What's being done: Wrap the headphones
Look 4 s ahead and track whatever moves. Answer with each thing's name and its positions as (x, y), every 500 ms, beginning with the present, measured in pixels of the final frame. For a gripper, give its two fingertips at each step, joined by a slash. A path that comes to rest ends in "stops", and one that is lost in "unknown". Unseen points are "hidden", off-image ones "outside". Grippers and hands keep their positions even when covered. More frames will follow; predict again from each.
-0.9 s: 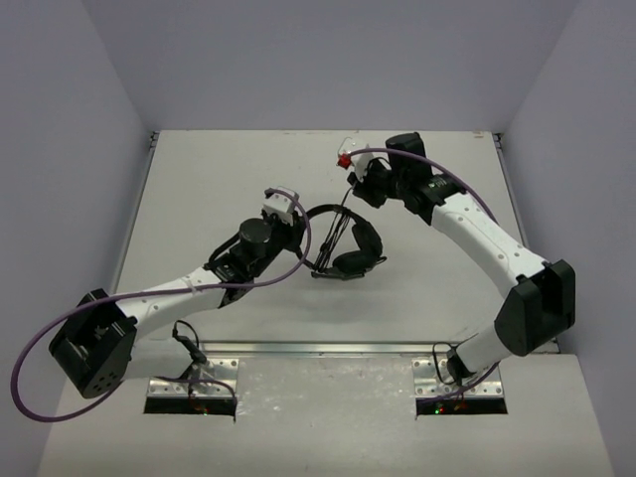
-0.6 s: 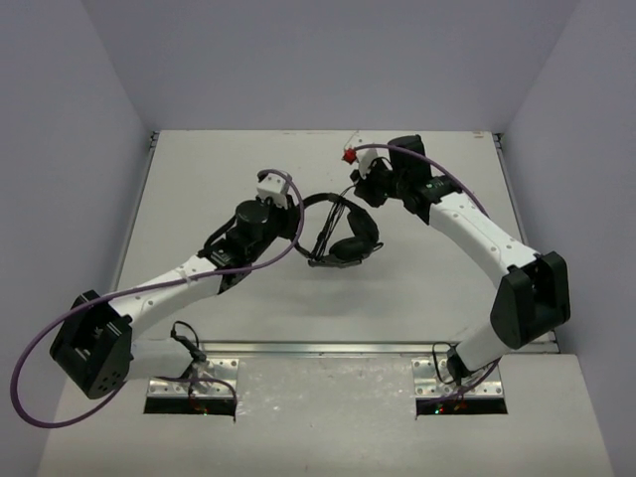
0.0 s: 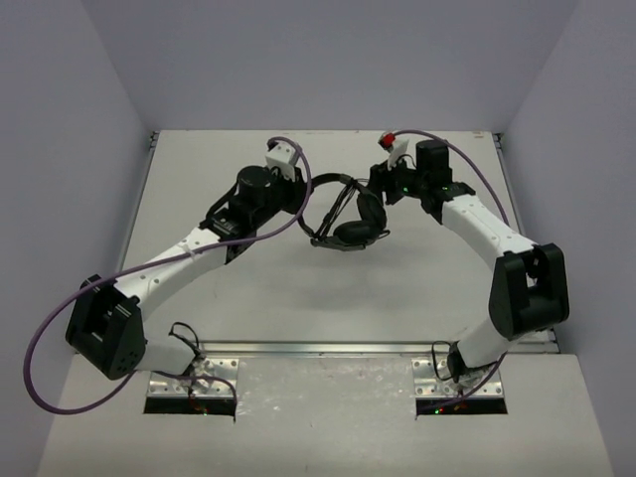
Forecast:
black wired headphones: (343, 212) (343, 212) (341, 221) (332, 258) (338, 291) stops
robot's left gripper: (310, 187)/(310, 187) (323, 181)/(323, 181) (338, 190)/(338, 190) (341, 230)/(341, 230) (349, 264)/(349, 264) (344, 251)/(347, 262) (319, 212)/(341, 229) (179, 208)/(216, 193) (158, 238)/(195, 221)
robot's right gripper: (359, 195)/(372, 187) (390, 207)/(417, 213) (427, 186)/(459, 201) (414, 212)/(442, 221) (406, 218)/(433, 225) (405, 218)/(431, 223) (406, 218)/(432, 223) (418, 242)/(456, 238) (423, 257)/(461, 253)

